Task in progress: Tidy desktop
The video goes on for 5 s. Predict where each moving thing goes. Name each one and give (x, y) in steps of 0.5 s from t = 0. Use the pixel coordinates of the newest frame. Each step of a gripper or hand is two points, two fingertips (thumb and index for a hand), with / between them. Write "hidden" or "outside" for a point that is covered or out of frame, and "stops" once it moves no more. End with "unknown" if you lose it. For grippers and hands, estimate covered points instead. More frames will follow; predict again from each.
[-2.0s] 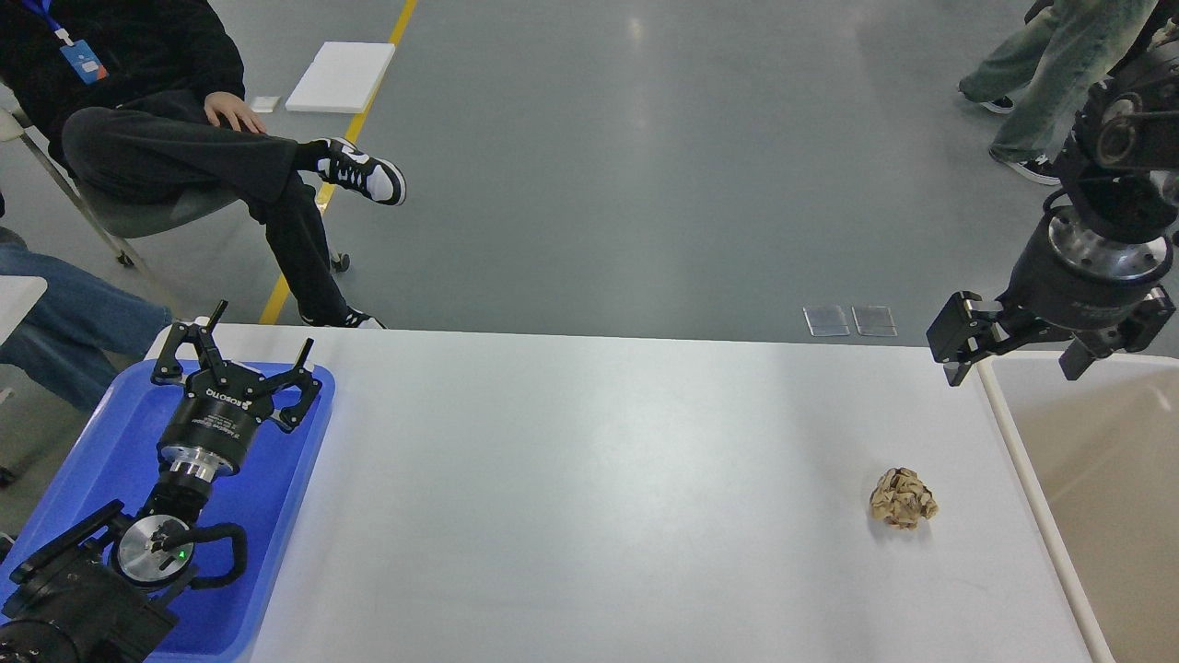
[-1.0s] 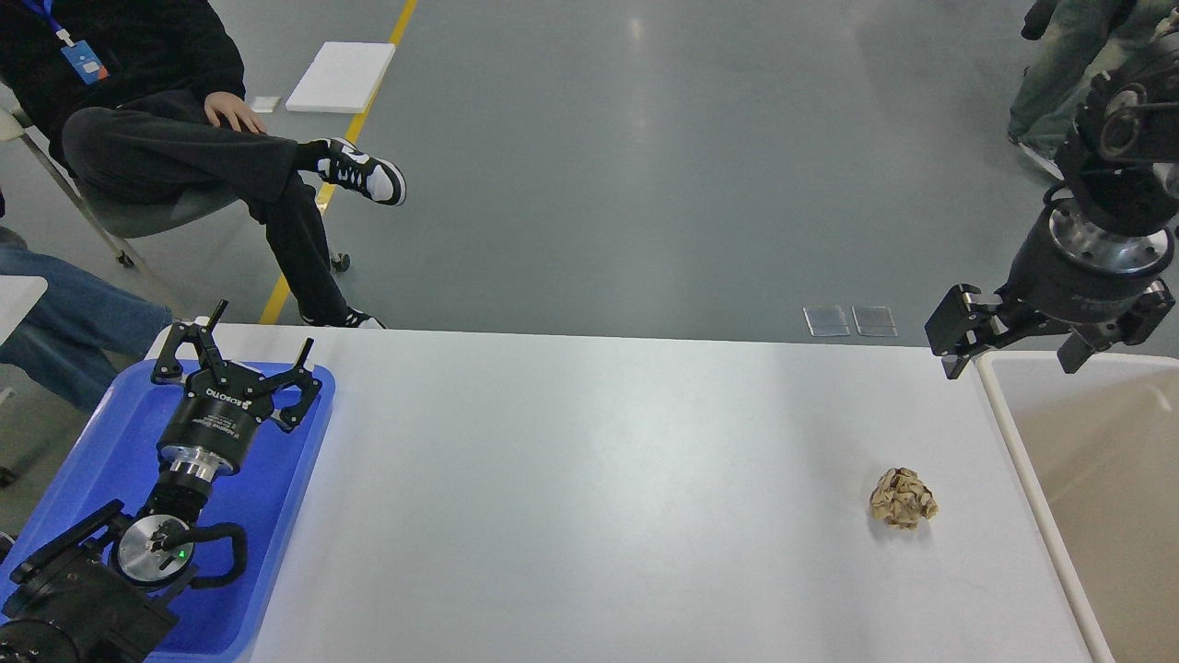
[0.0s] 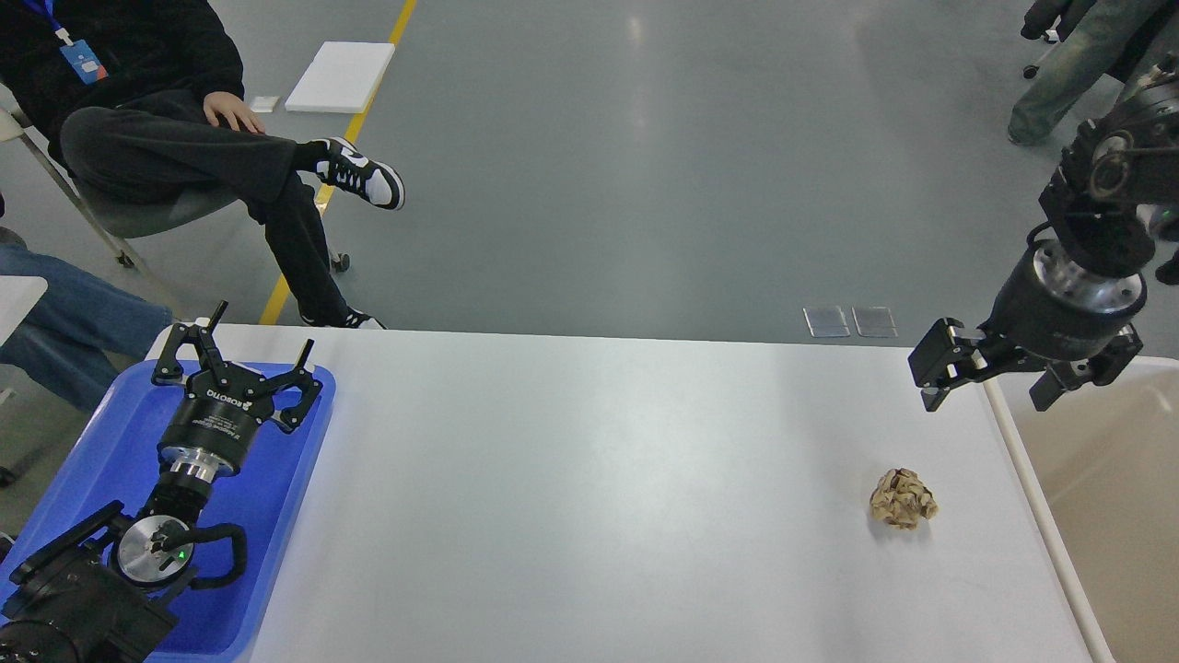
crumpled brown paper ball: (903, 497) (903, 497) (903, 497) (903, 497) (903, 497) (902, 497) (899, 497) (908, 499) (928, 485) (960, 458) (989, 404)
robot's right gripper: (920, 395)/(1018, 397) (878, 410)/(962, 421) (857, 459)/(934, 460) (864, 480)/(938, 487) (855, 474)/(926, 485) (862, 476)/(933, 488) (863, 487)/(919, 497) (886, 502)/(886, 502) (902, 489)/(902, 489) (931, 462)/(931, 462) (952, 424)/(952, 424)

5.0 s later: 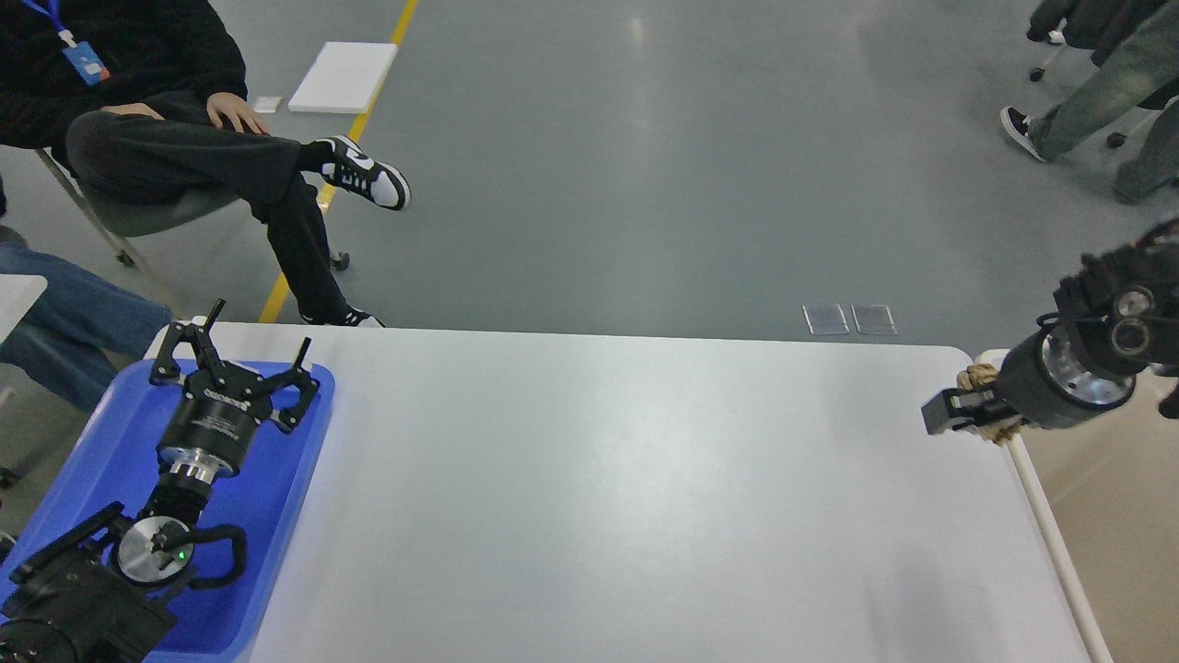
crumpled brown paper ball: (989, 403) (1026, 344) (1084, 281) hidden hidden hidden hidden hidden hidden hidden hidden
hand on the left: (147, 109)/(164, 120) (147, 110)/(164, 121) (147, 109)/(164, 120) (145, 110)/(146, 120) (142, 113)/(122, 121) (146, 128)/(136, 164) (185, 172)/(184, 219) (277, 205)/(261, 251) (294, 234)/(269, 266) (328, 218)/(306, 232) (428, 220)/(408, 223)
hand on the right: (219, 127)/(241, 133) (217, 127)/(240, 133) (217, 125)/(241, 131) (219, 129)/(243, 134) (220, 134)/(244, 139) (226, 141)/(248, 147) (280, 156)/(295, 174) (338, 169)/(346, 189) (401, 230)/(411, 254) (422, 270)/(433, 298) (511, 262)/(517, 292)
robot's right gripper: (952, 424)/(952, 424) (975, 365)/(975, 365) (1021, 314)/(1021, 314) outside outside outside outside outside outside outside outside

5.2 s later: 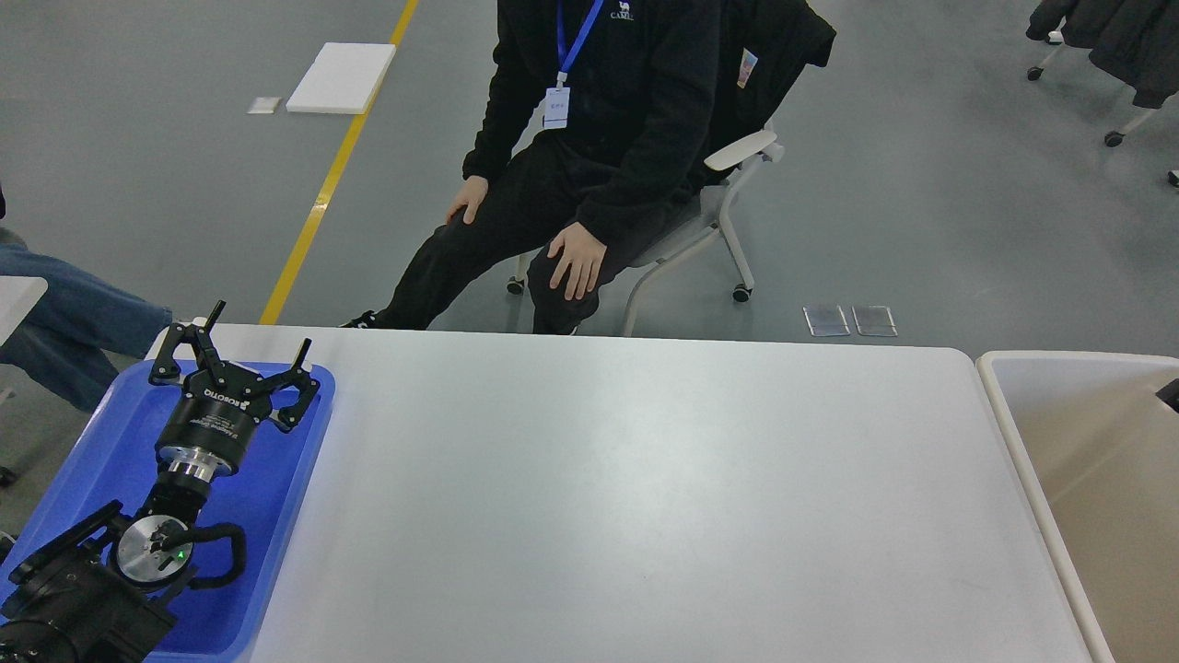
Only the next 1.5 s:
hand on the left: (468, 223)/(448, 223) (555, 223)/(537, 227) (623, 278)/(604, 282) (658, 310)/(633, 307)
hand on the right: (549, 256)/(553, 287) (660, 252)/(662, 282) (809, 310)/(800, 321) (1051, 350)/(1049, 388)
robot's right gripper: outside (1041, 327)/(1047, 397) (947, 282)/(911, 341) (938, 298)/(876, 343)

